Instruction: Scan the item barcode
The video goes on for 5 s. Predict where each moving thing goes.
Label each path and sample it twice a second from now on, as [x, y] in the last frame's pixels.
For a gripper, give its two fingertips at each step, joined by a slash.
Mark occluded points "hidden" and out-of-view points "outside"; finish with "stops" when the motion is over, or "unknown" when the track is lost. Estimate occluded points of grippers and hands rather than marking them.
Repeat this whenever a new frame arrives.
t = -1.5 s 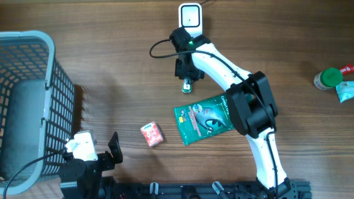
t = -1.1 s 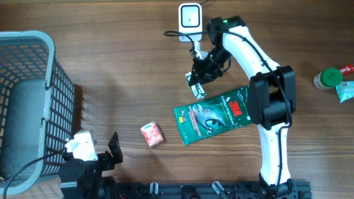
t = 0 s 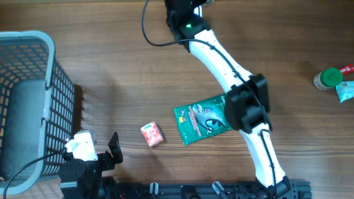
small red and white packet: [152, 134] [152, 134] [152, 134] [152, 134] [152, 134] [152, 134] [152, 134] [151, 132] [148, 123] [156, 103] [161, 91]
jar with green lid: [328, 79] hidden hidden hidden [335, 120] [335, 120] [335, 120] [339, 119] [339, 119] [335, 119] [335, 119]
robot's right gripper: outside [187, 7]/[190, 3] [302, 18]/[306, 16] [353, 82]/outside [334, 2]/outside [188, 67]/[216, 73] [143, 138]/[167, 146] [152, 133]/[164, 143] [153, 126]/[154, 126] [162, 106]/[163, 107] [168, 92]/[169, 93]

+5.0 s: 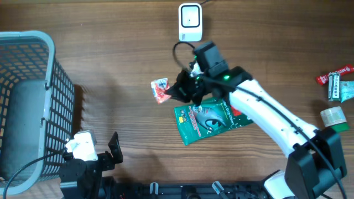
small red and white packet: [161, 91] hidden hidden hidden hidden hidden [353, 121] stops
green 3M gloves package: [218, 115] [218, 115] [218, 115] [218, 115] [218, 115] [218, 115] [217, 114] [208, 101] [185, 97] [171, 109] [162, 116]
robot's right gripper: [168, 92]/[169, 93] [191, 31]/[192, 31] [195, 8]/[195, 8] [304, 22]/[305, 22] outside [283, 41]/[297, 64] [203, 90]/[221, 108] [208, 87]/[208, 88] [186, 85]/[186, 84] [176, 104]/[176, 104] [177, 106]/[187, 103]

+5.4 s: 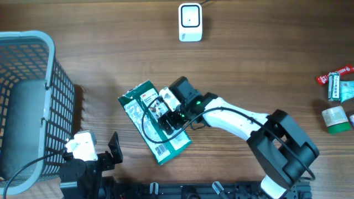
green 3M gloves package: [155, 122] [155, 122] [155, 122] [148, 127] [190, 104] [199, 101] [198, 102] [201, 101] [206, 100] [211, 100] [217, 99]
robot's right gripper: [159, 126]/[176, 110] [163, 117]/[182, 103] [149, 115]/[171, 102] [156, 121]/[156, 121] [215, 96]/[215, 96] [193, 90]/[219, 93] [191, 97]/[216, 94] [196, 101]/[202, 101] [200, 101]/[223, 102] [209, 100]/[212, 100] [237, 109]/[238, 109]

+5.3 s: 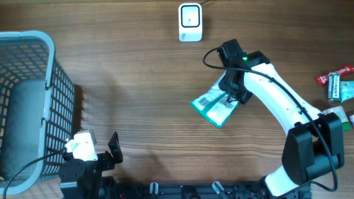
green 3M gloves package: [220, 98] [216, 91] [218, 87] [219, 87] [226, 85] [221, 88] [219, 88] [234, 76] [250, 73] [257, 47] [248, 18]
robot's right gripper: [228, 88]/[242, 97] [216, 92]/[239, 103] [217, 87]/[239, 97] [221, 82]/[243, 92] [234, 89]/[235, 90] [226, 82]/[248, 92] [221, 87]/[240, 93] [231, 86]/[232, 86] [267, 71]/[268, 71] [262, 51]/[263, 51] outside

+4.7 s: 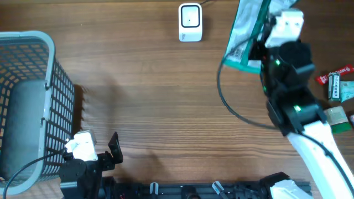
green 3M gloves package: [257, 29] [242, 11] [214, 10] [178, 23] [279, 18] hidden [337, 41] stops
robot's right gripper: [269, 18]/[270, 18] outside outside [164, 20]/[165, 19] outside outside outside [352, 27]/outside [316, 21]/outside [248, 62]/[267, 24] [260, 97]/[299, 88]

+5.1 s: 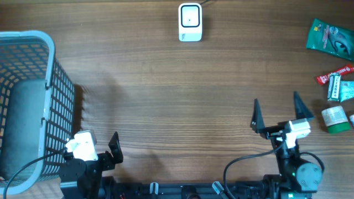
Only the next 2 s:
robot's left gripper: [82, 138]/[114, 134] [82, 138]/[114, 134] [84, 137]/[116, 133] [95, 104]/[125, 106] [94, 104]/[124, 105]
robot's right gripper: [257, 99]/[293, 92] [258, 101]/[288, 101] stops

